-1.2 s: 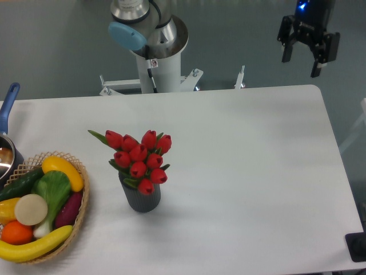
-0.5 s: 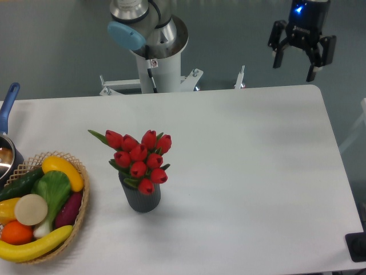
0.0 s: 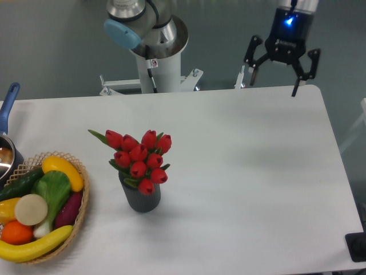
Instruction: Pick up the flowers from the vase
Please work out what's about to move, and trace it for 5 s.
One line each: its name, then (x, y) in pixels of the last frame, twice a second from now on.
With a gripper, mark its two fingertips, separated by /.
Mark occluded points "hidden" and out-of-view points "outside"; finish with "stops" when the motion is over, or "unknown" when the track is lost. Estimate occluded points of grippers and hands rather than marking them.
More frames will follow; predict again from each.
red tulip bouquet: (140, 161) (140, 161) (140, 161) (140, 161) (140, 161) (140, 161) (140, 161) (138, 162) (138, 162) (134, 159) (131, 157)
gripper: (290, 94)/(252, 84) (271, 113)/(233, 104) (237, 142)/(203, 128) (194, 147)/(166, 129) (168, 147)/(142, 127) (167, 159)/(142, 138) (161, 168)/(137, 146) (150, 172)/(127, 147) (149, 175)/(126, 150) (147, 178)/(124, 152) (139, 174)/(127, 160)

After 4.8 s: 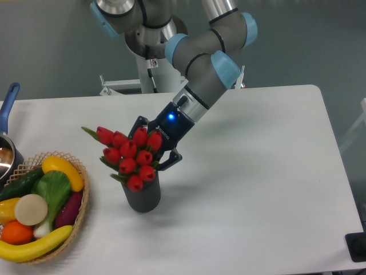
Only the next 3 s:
red tulip bouquet: (131, 158) (130, 156) (131, 148) (136, 134) (149, 124) (166, 116) (180, 109)
gripper: (140, 175)/(126, 159) (138, 172)/(129, 162) (139, 165)/(128, 154) (140, 153)/(127, 142) (153, 146)/(139, 135) (166, 140)/(150, 129) (184, 131)/(167, 120)

